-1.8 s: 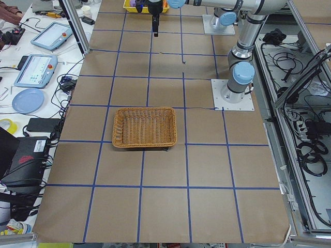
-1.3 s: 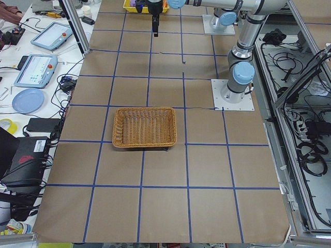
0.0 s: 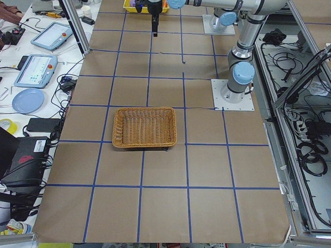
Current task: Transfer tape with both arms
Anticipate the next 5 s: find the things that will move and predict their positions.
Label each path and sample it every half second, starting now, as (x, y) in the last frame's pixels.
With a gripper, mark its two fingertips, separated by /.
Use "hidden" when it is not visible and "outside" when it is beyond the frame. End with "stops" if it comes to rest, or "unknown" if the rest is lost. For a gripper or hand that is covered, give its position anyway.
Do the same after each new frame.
yellow tape roll: hidden hidden hidden hidden hidden hidden hidden hidden (132, 7) (127, 23) (128, 40)
robot's right gripper: outside outside outside outside outside (152, 1)/outside outside outside (136, 3)/(136, 2) (126, 31)/(127, 29) (127, 48)/(127, 46)

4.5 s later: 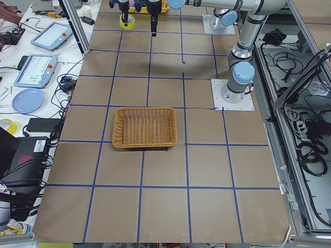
yellow tape roll: (127, 22) (128, 38) (129, 47) (130, 50) (130, 50) (130, 50) (130, 50) (130, 50) (129, 48) (127, 47) (129, 60)
robot's left gripper: (154, 37)/(155, 27) (154, 37)/(155, 27) (154, 37)/(155, 27) (153, 37)/(154, 27) (141, 39)/(141, 28) (131, 46)/(131, 35) (128, 53)/(128, 43) (129, 56)/(127, 47) (130, 56)/(129, 51) (128, 53)/(128, 50) (125, 65)/(125, 62)
robot's right gripper: (126, 28)/(127, 26) (126, 47)/(127, 46) (128, 53)/(129, 51) (127, 36)/(130, 29) (140, 6)/(142, 0) outside outside stops

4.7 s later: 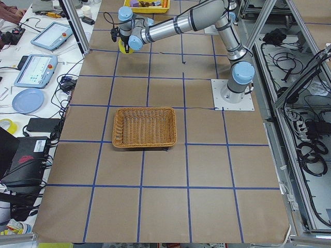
yellow tape roll: (127, 46) (131, 72) (135, 98) (138, 116) (142, 125) stops
robot's left gripper: (126, 55)/(126, 52) (125, 78)/(125, 75) (130, 110)/(131, 107) (138, 129)/(139, 126) (139, 133)/(140, 128) (130, 129)/(135, 115) (125, 82)/(129, 69) (139, 45)/(140, 34) (148, 44)/(149, 33) (153, 45)/(153, 34) (154, 44)/(154, 34)

